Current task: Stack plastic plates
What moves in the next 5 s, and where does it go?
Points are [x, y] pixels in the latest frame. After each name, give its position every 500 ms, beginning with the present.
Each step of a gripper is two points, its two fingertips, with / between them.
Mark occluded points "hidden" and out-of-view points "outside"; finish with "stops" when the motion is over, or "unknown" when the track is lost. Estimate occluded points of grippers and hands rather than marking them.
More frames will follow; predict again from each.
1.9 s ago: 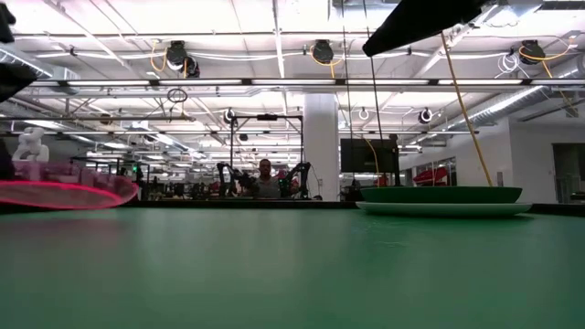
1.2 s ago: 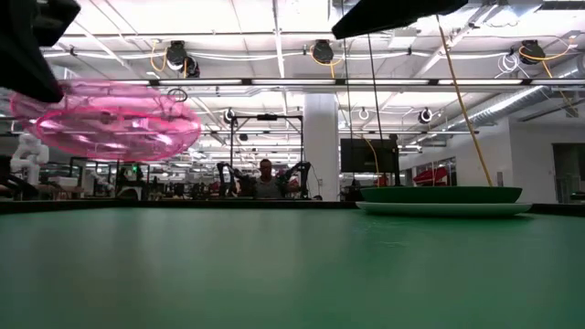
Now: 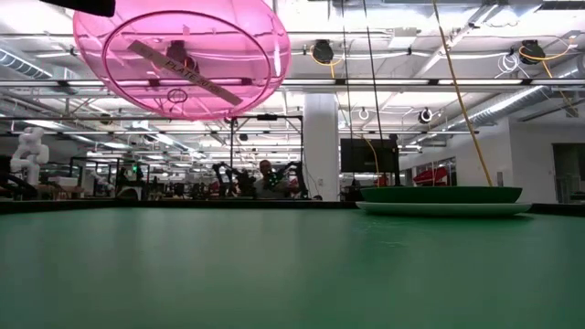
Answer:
translucent pink plastic plate: [182, 45] [194, 41] [206, 41] [220, 48] [235, 57] [250, 68] [299, 92] [378, 119] [424, 151] [434, 172] [431, 186]
robot's left gripper: [108, 6]/[106, 6] outside outside [147, 14]/[146, 14] [169, 21]/[166, 21] outside outside outside [269, 54]/[266, 32] [288, 85]/[293, 70] [291, 71]/[296, 51]
robot's right gripper: outside outside outside [296, 32]/[289, 34] [303, 40]/[302, 40] [300, 39]/[300, 39] [319, 56]/[319, 56] [385, 101]/[385, 101] [425, 150]/[425, 150] [428, 175]/[428, 175] [425, 183]/[424, 182]

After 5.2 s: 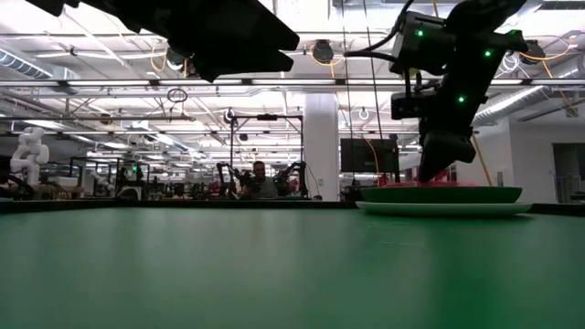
robot's left gripper: [293, 64]/[297, 41] [308, 46]/[316, 28] [291, 73]/[292, 72] [203, 107]/[203, 106] [165, 124]/[165, 123] [160, 123]/[160, 123] [151, 90]/[151, 89] [151, 82]/[151, 81] [146, 81]/[146, 80] [147, 81]/[147, 81] [147, 86]/[146, 85]
robot's right gripper: [419, 184]/[419, 179] [400, 137]/[402, 134] [387, 98]/[386, 98] [407, 101]/[406, 101] [426, 132]/[426, 132] [436, 135]/[436, 135] [441, 122]/[441, 122] [444, 123]/[444, 123] [449, 115]/[449, 115] stops

